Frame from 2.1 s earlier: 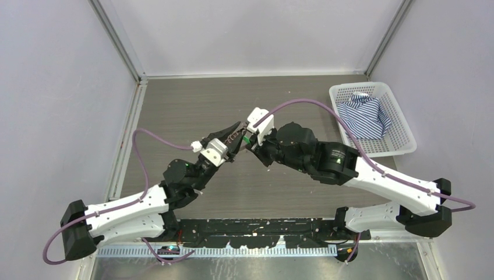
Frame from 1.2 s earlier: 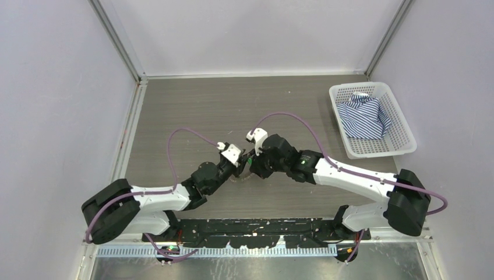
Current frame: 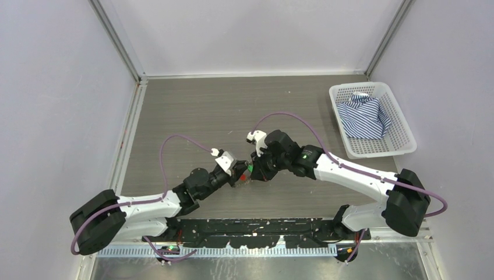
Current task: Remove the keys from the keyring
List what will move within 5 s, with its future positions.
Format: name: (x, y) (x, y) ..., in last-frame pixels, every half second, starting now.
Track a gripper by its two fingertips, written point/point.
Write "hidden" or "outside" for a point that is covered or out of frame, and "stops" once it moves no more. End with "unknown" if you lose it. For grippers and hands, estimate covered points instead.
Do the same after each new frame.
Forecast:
large metal keyring with small loops: (246, 172) (247, 174) (247, 175) (247, 173) (247, 171) (247, 168) (247, 167) (247, 166) (247, 166) (248, 162) (249, 159)
robot's right gripper: (253, 178)/(253, 177) (256, 179)/(256, 179) (256, 180)/(257, 179) (256, 180)/(257, 179) (256, 179)/(256, 178) (256, 179)/(256, 178) (255, 180)/(255, 179) (253, 180)/(254, 180) (254, 179)/(255, 179) (255, 174)/(261, 169) (252, 154)/(256, 154)

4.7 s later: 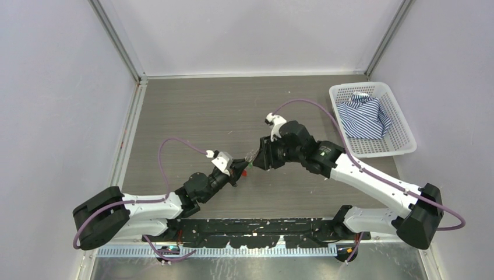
large metal keyring with small loops: (249, 160) (249, 159) (249, 159) (249, 159) (250, 159) (251, 161) (252, 162) (253, 162) (255, 157) (256, 153) (254, 146)
key with green tag: hidden (251, 165) (251, 165) (251, 165) (252, 166) (254, 167) (257, 167) (258, 166) (258, 161) (257, 156) (255, 148)
key with red tag: (245, 173) (245, 172) (245, 172) (245, 172) (245, 173) (246, 174) (246, 174) (247, 172) (247, 165) (248, 157) (247, 148)
robot's right gripper: (255, 163)/(261, 161) (251, 155)/(255, 155) (251, 157)/(255, 158) (250, 157)/(253, 158) (250, 157)/(252, 158) (251, 159)/(251, 159) (254, 161)/(254, 161) (259, 160)/(259, 160) (257, 155)/(257, 155) (256, 148)/(256, 148) (256, 133)/(256, 133)

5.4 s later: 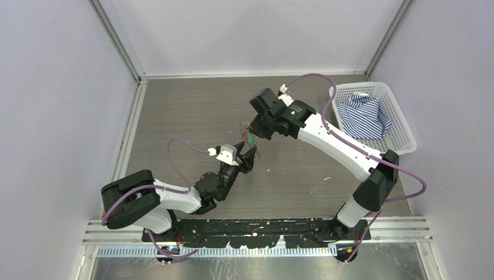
large metal keyring with small loops: (250, 139) (250, 142) (250, 143) (250, 146) (250, 152) (251, 163) (260, 166) (267, 171) stops
key with green tag: (251, 140) (251, 141) hidden hidden hidden hidden hidden (255, 194) stops
key with red tag: (246, 139) (245, 143) hidden hidden hidden hidden hidden hidden (258, 186) stops
robot's left gripper: (245, 141)/(255, 145) (243, 138)/(253, 141) (243, 135)/(253, 137) (248, 138)/(248, 138) (249, 145)/(249, 145) (245, 150)/(246, 150) (260, 166)/(260, 166) (262, 179)/(262, 179) (249, 179)/(252, 182) (238, 181)/(242, 183) (239, 183)/(244, 186)
robot's right gripper: (252, 131)/(252, 131) (251, 133)/(251, 133) (250, 135)/(250, 136) (251, 137)/(252, 137) (256, 142)/(256, 143) (260, 137)/(261, 137) (268, 159)/(270, 160) (273, 170)/(276, 172) (269, 177)/(274, 179) (260, 183)/(265, 183) (261, 182)/(265, 180)

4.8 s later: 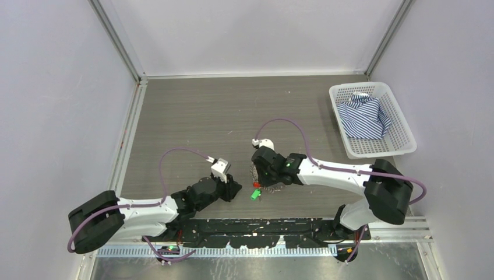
key with green tag: (255, 194) (256, 194) hidden hidden (254, 186) (251, 186) stops
robot's left gripper: (237, 183)/(241, 185) (246, 187)/(254, 193) (253, 185)/(263, 191) (254, 186)/(256, 187) (246, 183)/(247, 184) (245, 175)/(245, 175) (236, 174)/(236, 174) (234, 175)/(234, 175) (236, 179)/(236, 180) stops
robot's right gripper: (260, 182)/(264, 180) (266, 183)/(271, 180) (271, 174)/(278, 172) (270, 173)/(276, 171) (260, 179)/(266, 176) (261, 188)/(265, 184) (261, 185)/(266, 180) (257, 180)/(258, 178) stops

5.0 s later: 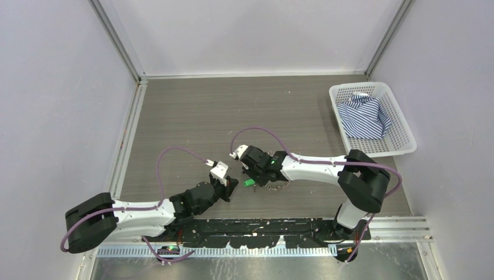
key with green tag: (249, 183) (252, 183) (254, 179) (256, 174) (257, 170) (256, 168) (257, 169) (258, 171) hidden hidden hidden
robot's left gripper: (237, 180)/(237, 180) (242, 181)/(243, 182) (250, 179)/(252, 181) (252, 175)/(257, 182) (254, 166)/(262, 175) (255, 162)/(262, 170) (253, 159)/(260, 167) (254, 160)/(260, 167) (256, 162)/(260, 166) (260, 166)/(262, 170) (256, 164)/(256, 165)
robot's right gripper: (259, 180)/(260, 179) (259, 179)/(259, 179) (260, 175)/(260, 175) (262, 171)/(263, 171) stops

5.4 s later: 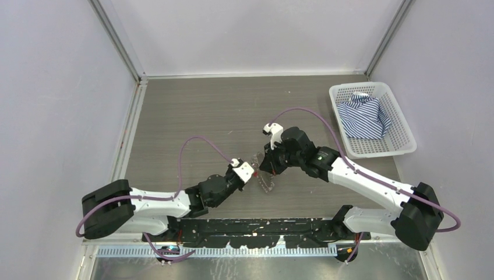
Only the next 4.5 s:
key with red tag: (255, 174) (257, 176) hidden hidden hidden (246, 185) stops
robot's left gripper: (251, 163)/(252, 164) (252, 165)/(253, 166) (255, 170)/(256, 171) (256, 171)/(256, 172) (252, 176)/(253, 177) (248, 177)/(249, 178) (247, 175)/(247, 176) (247, 175)/(248, 176) (248, 175)/(249, 175) (245, 178)/(245, 178)
robot's right gripper: (262, 168)/(262, 168) (263, 167)/(264, 167) (263, 171)/(264, 170) (262, 171)/(266, 169) (260, 175)/(266, 171) (256, 178)/(261, 174) (253, 177)/(258, 173) (251, 176)/(255, 171) stops

